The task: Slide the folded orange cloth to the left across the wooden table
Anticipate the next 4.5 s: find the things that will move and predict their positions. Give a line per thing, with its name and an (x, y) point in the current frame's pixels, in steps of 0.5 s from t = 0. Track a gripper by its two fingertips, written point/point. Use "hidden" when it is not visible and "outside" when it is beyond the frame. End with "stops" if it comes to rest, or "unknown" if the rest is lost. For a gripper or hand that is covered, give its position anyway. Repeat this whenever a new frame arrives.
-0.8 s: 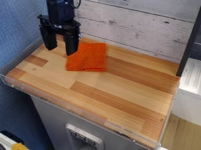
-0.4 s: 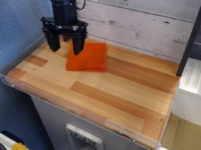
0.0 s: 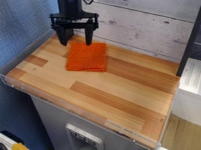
folded orange cloth: (87, 57) (87, 57) (87, 57) (87, 57) (87, 57) (87, 57) (84, 57) (77, 58) (68, 58) (59, 59)
black robot gripper: (65, 45)/(88, 45) (73, 43)/(90, 42) (81, 41)/(92, 39) (88, 44)/(93, 43) (90, 51)/(93, 50) (91, 56)/(94, 55) (88, 60)/(91, 59) (79, 62)/(82, 62) (69, 63)/(72, 63) (58, 63)/(61, 64)

